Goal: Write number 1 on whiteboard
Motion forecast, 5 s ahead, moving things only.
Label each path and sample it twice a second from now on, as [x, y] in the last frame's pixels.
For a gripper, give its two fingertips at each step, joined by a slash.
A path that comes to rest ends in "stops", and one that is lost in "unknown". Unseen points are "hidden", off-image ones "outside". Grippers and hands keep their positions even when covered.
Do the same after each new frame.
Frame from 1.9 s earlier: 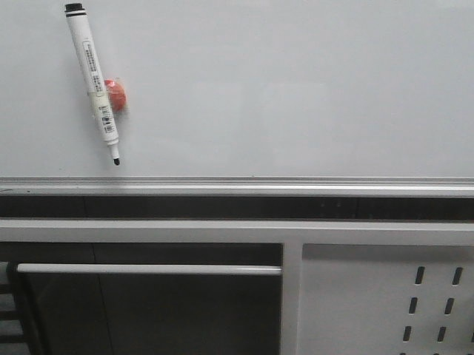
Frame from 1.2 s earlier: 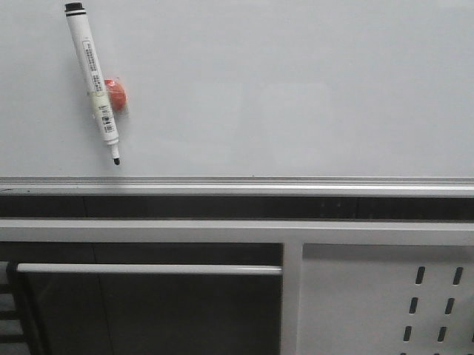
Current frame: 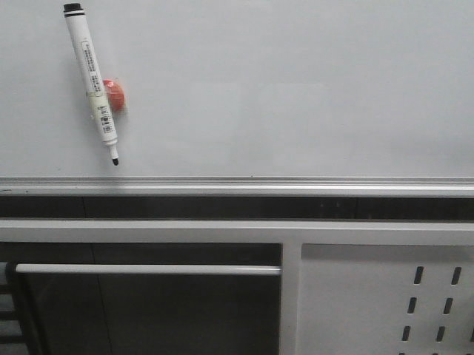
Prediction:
white marker with red magnet: [95, 84] [95, 84] [95, 84] [95, 84] [95, 84] [95, 84] [95, 84] [95, 84] [96, 79] [115, 72] [158, 81]
robot's left gripper: outside outside outside outside [20, 42]/[57, 40] [61, 104]/[102, 97] [87, 124]/[119, 117] [97, 124]/[123, 117] [107, 121]/[114, 119] [115, 103]/[122, 101] [175, 134]/[179, 137]

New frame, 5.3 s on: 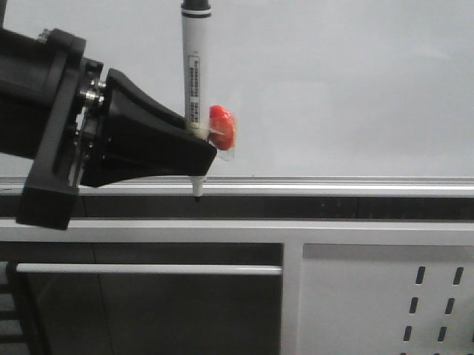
white marker with red magnet: [196, 98] [272, 86] [245, 67] [301, 40] [306, 25] [298, 10] [295, 11] hidden hidden hidden hidden
robot's left gripper: [197, 149]/[200, 156] [243, 127]/[247, 137] [206, 96]/[210, 107] [255, 69]/[259, 81] [265, 37]/[270, 48] [262, 35]/[267, 47] [261, 37]/[266, 48] [247, 22]/[269, 70] outside outside outside

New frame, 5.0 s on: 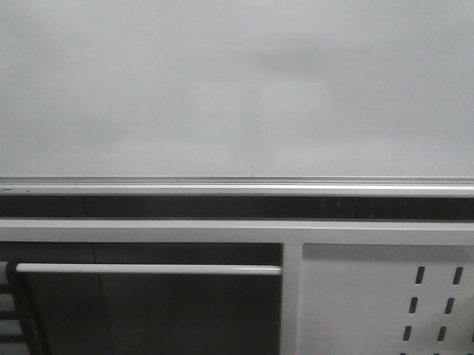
white marker with red magnet: hidden hidden hidden hidden [412, 0] hidden hidden [325, 6] [317, 52] [309, 125] [308, 172]
robot's right gripper: outside outside outside outside outside outside outside outside [364, 35]/[378, 31] [335, 111]/[348, 106] [327, 136]/[340, 130]

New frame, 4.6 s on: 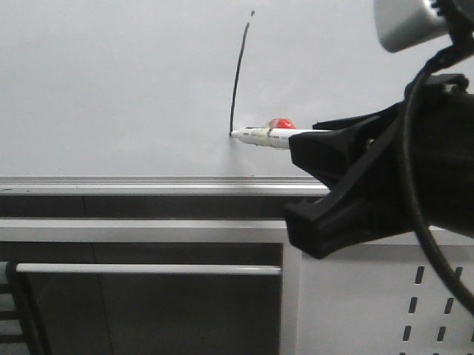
white marker with red magnet: [307, 141] [308, 180] [310, 212] [310, 212] [279, 239] [241, 243] [185, 179] [184, 154] [196, 139] [167, 84] [169, 81]
robot's left gripper: outside outside outside outside outside outside outside outside outside [18, 8]/[3, 51] [93, 61]/[89, 114]
robot's right gripper: [331, 123]/[344, 117] [329, 151]/[342, 144] [344, 194]/[357, 185] [343, 194]/[357, 186] [325, 195]/[339, 188] [258, 219]/[273, 214] [213, 149]/[230, 149] [231, 47]/[248, 53] [252, 63]/[266, 67] [230, 3]/[245, 11] outside

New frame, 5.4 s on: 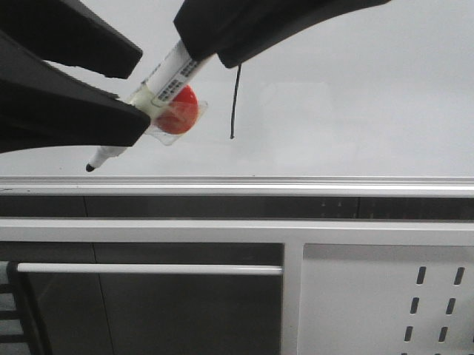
white marker with red magnet: [170, 79] [190, 49] [189, 47] [187, 46] [166, 31] [139, 12] [133, 6] [130, 7] [124, 6] [113, 2] hidden
robot's left gripper: [126, 67]/[129, 116] [126, 68]/[130, 115] [131, 91]/[135, 126] [132, 101]/[134, 113] [131, 93]/[133, 104] [106, 60]/[112, 64] [108, 57]/[114, 61] [103, 59]/[109, 63] [99, 60]/[105, 65] [87, 43]/[94, 48] outside
robot's right gripper: outside/[246, 3] outside outside outside outside outside outside stops

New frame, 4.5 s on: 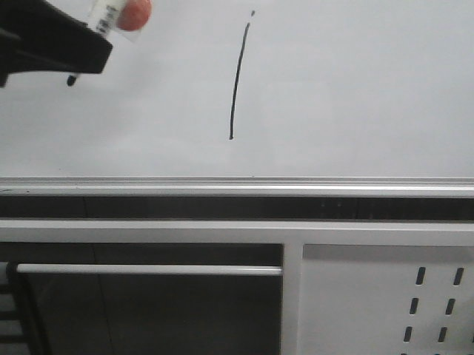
white marker with red magnet: [113, 2] hidden hidden hidden hidden hidden hidden hidden hidden [82, 56] [106, 81]
robot's left gripper: [87, 43]/[94, 48] outside outside outside outside outside outside outside [5, 16]/[11, 13] [87, 128]/[95, 129] [105, 183]/[114, 185]

